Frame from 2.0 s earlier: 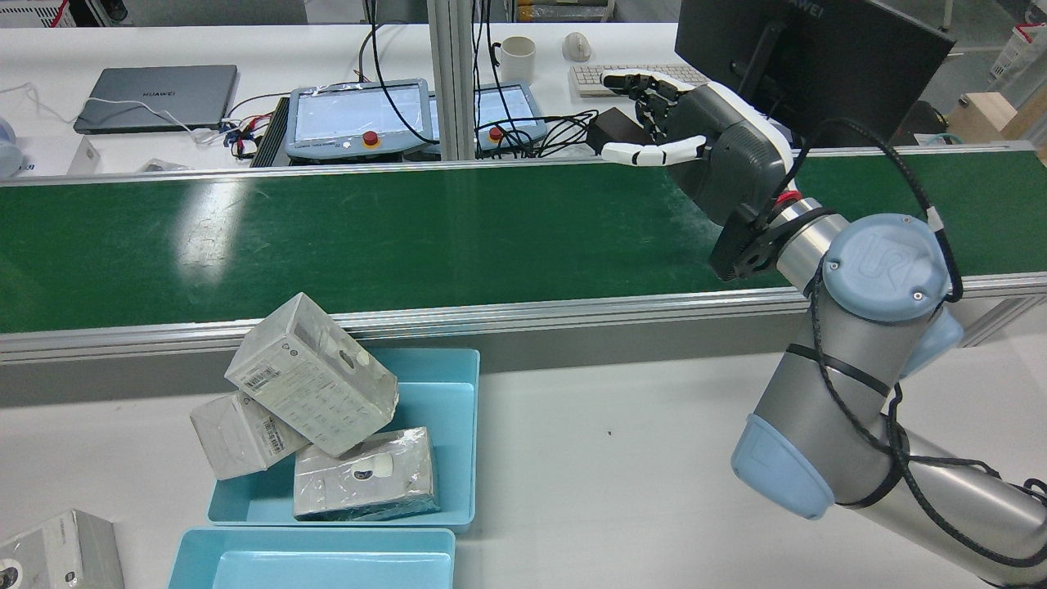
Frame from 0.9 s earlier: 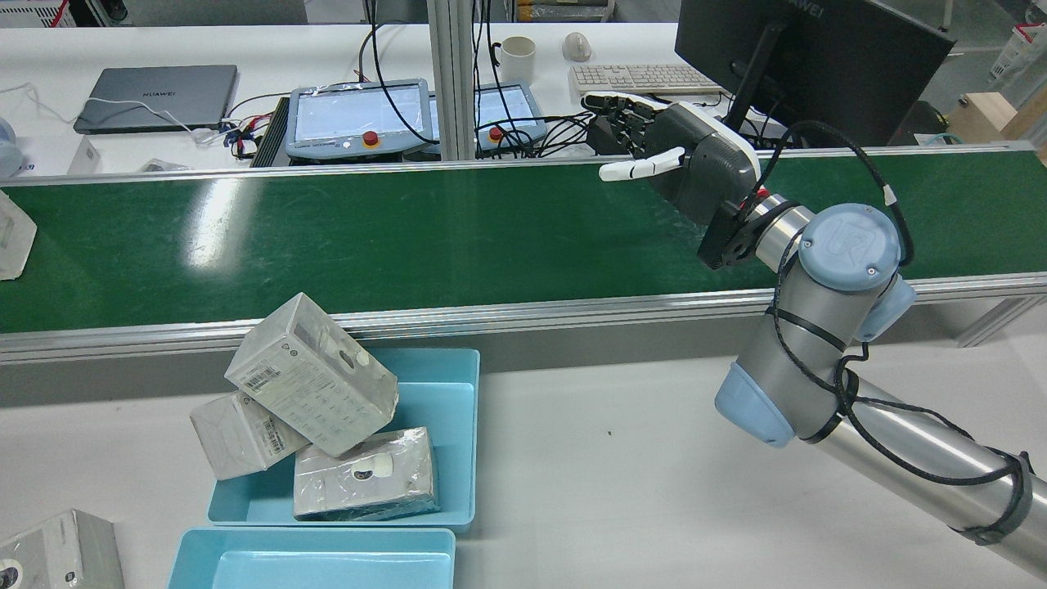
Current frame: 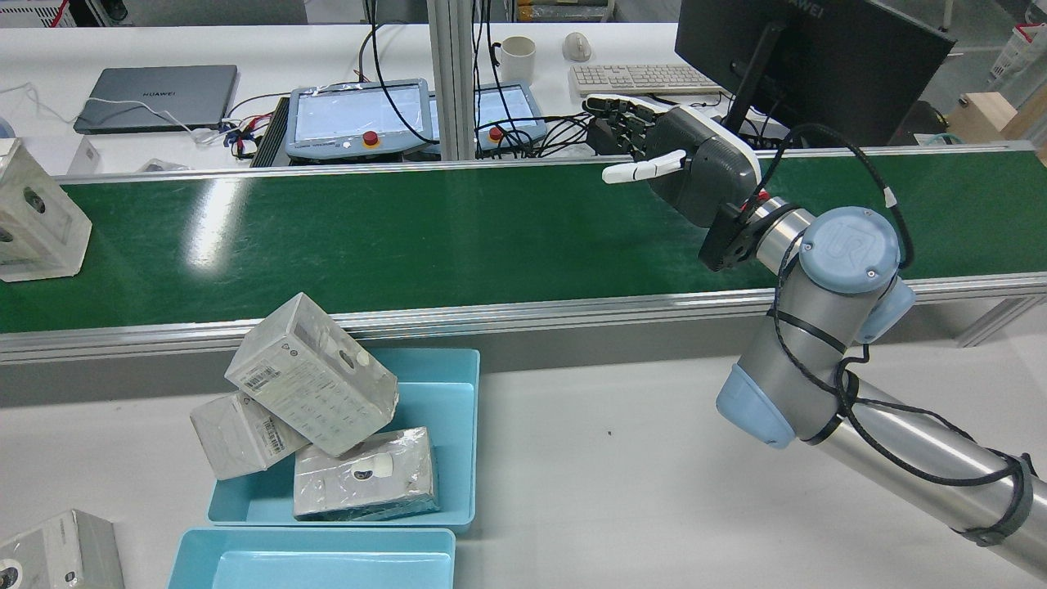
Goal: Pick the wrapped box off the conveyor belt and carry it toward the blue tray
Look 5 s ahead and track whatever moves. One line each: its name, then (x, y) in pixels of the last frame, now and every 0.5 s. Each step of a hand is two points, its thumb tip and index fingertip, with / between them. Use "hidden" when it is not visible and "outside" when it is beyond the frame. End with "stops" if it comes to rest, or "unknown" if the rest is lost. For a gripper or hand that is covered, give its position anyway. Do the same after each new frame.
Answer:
cream wrapped box: (24, 209) (48, 208) (74, 206) (102, 205) (132, 204) (163, 202) (194, 201) (224, 200) (251, 199) (287, 197) (323, 195)
five-fingered robot hand: (604, 175)/(584, 98) (607, 178)/(587, 103) (604, 181)/(586, 108) (599, 174)/(576, 102) (594, 177)/(570, 105) (589, 186)/(565, 114) (586, 194)/(561, 122) (587, 197)/(564, 126) (590, 198)/(567, 128) stops

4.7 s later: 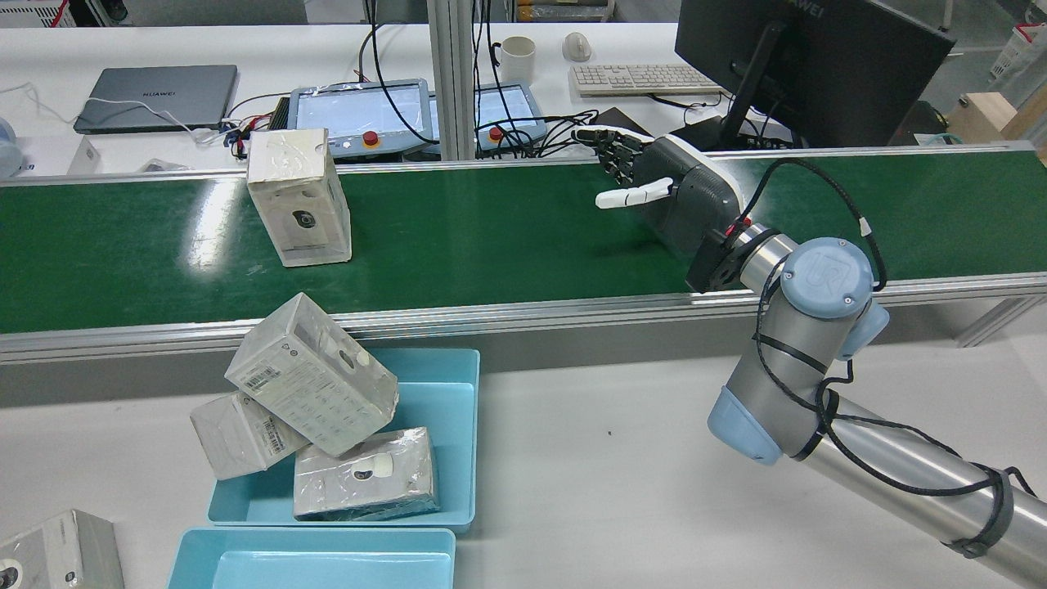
cream wrapped box: (299, 196) (335, 194) (364, 193) (392, 192) (421, 192) (455, 190) (493, 188) (524, 187) (546, 187) (557, 187) (549, 193)
five-fingered robot hand: (597, 201)/(573, 131) (592, 203)/(569, 132) (587, 204)/(566, 132) (580, 202)/(558, 127) (572, 199)/(549, 121) (567, 201)/(544, 123) (563, 205)/(539, 128) (559, 208)/(537, 132) (554, 209)/(540, 134) (556, 208)/(547, 138) (543, 225)/(540, 145)

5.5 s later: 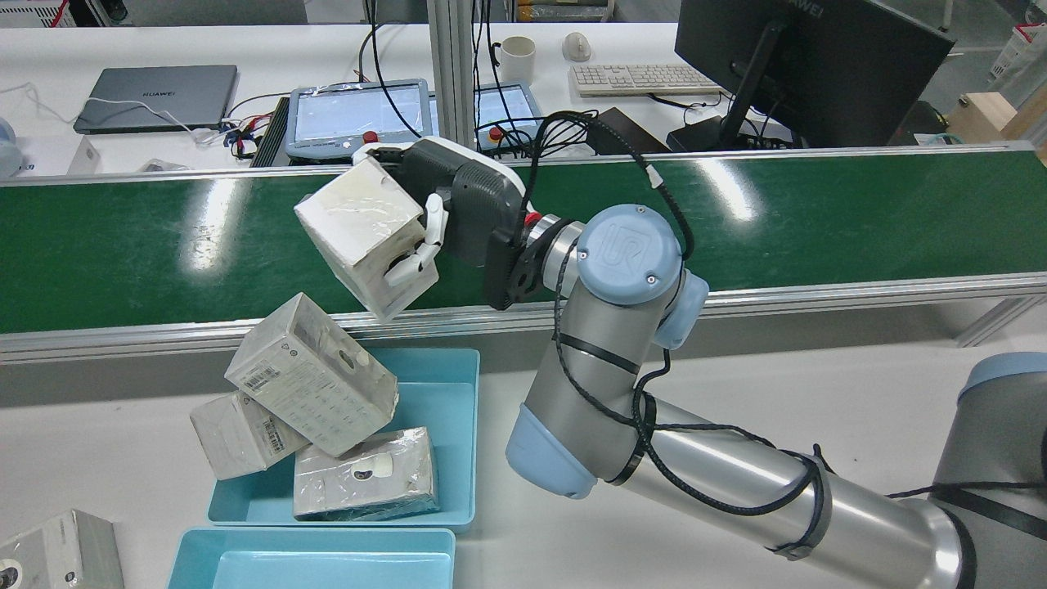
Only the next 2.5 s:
cream wrapped box: (368, 237) (299, 283) (287, 296) (230, 300) (289, 358) (373, 425)
white wrapped box with barcode: (312, 375) (312, 383) (299, 386) (269, 390) (284, 390) (308, 388)
white wrapped box with printed text: (262, 427) (260, 430) (246, 440) (222, 455) stops
shiny wrapped box with camera picture: (365, 476) (365, 476) (358, 475) (339, 479) stops
blue plastic tray: (347, 438) (347, 438) (337, 438) (314, 445) stops
five-fingered robot hand: (388, 280)/(353, 157) (322, 324)/(285, 201) (310, 336)/(274, 214) (236, 317)/(202, 225) (223, 319)/(175, 215) (226, 326)/(162, 200)

